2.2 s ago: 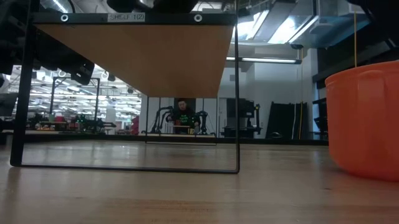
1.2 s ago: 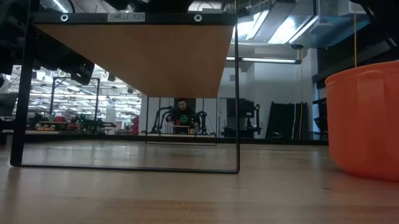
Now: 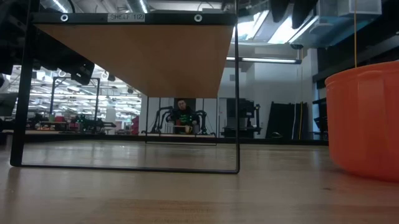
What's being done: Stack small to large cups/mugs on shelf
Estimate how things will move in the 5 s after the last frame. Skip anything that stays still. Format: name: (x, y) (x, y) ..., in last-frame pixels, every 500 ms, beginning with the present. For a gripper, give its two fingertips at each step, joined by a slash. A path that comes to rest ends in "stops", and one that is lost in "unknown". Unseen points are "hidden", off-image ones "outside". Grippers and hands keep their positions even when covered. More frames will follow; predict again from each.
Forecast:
robot's left gripper: (91, 60)/(87, 58) (91, 60)/(87, 58) (92, 50)/(88, 47) (93, 4)/outside outside outside outside outside outside outside outside
robot's right gripper: (267, 47)/(286, 53) (251, 20)/(276, 31) (256, 1)/(282, 16) (254, 3)/(278, 17) outside outside/(311, 10) (300, 24)/(306, 40) (303, 22)/(309, 38) stops

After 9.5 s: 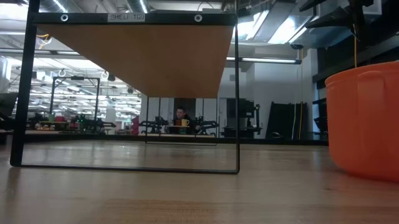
small terracotta cup: hidden hidden hidden (102, 1) (128, 2) (160, 4) (159, 10) (161, 18) (165, 23) stops
robot's left gripper: outside outside outside outside (127, 5)/(127, 4) (145, 22)/(145, 22) (140, 26)/(140, 26) (146, 37)/(146, 37) (146, 35)/(149, 33) outside outside
robot's right gripper: (305, 20)/(309, 36) (305, 20)/(309, 36) (305, 20)/(309, 36) (298, 15)/(303, 33) (297, 13)/(302, 30) (303, 4)/(307, 22) (301, 7)/(305, 25) (301, 9)/(305, 26) (301, 10)/(306, 27) (318, 19)/(319, 43) (270, 24)/(272, 28)

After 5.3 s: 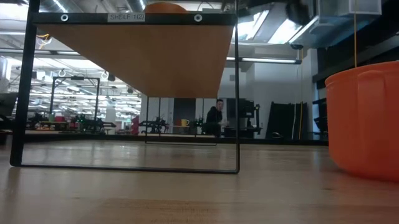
robot's left gripper: outside (120, 17)/(125, 15) (121, 21)/(126, 18) (120, 21)/(125, 19) (121, 24)/(126, 22) (125, 27)/(129, 25) (129, 30)/(133, 28) (123, 29)/(127, 28) outside outside outside
robot's right gripper: (245, 15)/(245, 15) (211, 31)/(211, 31) (206, 41)/(206, 41) (195, 47)/(195, 47) (195, 45)/(195, 45) (194, 44)/(194, 44) (194, 44)/(194, 44) (197, 46)/(197, 47) (258, 17)/(258, 20) (361, 38)/(362, 44) (378, 57)/(398, 78)

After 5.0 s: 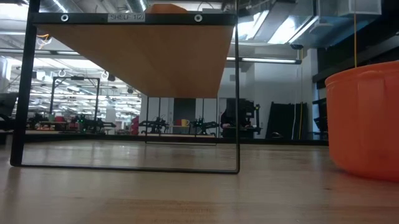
large orange mug: (376, 121) (376, 121) (376, 121) (376, 121) (376, 121) (376, 121) (381, 121) (379, 121) (360, 120) (350, 120) (368, 120)
robot's right gripper: (378, 57)/(398, 78) (362, 58)/(396, 83) outside (382, 110)/outside (393, 112)/outside outside outside (392, 145)/(395, 144) (316, 141)/(316, 141) (306, 141)/(305, 139) (310, 137)/(306, 136)

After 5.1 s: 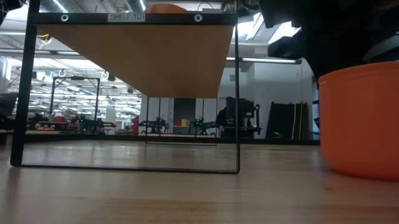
large orange mug: (372, 120) (373, 120) (373, 120) (373, 120) (372, 120) (367, 120) (371, 120) (356, 74) (275, 12) (204, 1) (166, 2)
robot's right gripper: (314, 137)/(310, 136) (313, 132)/(305, 130) (318, 77)/(310, 76) (384, 64)/outside (378, 134)/outside (362, 145)/(386, 146) (368, 159)/(378, 159) (361, 123)/(363, 124) outside outside outside

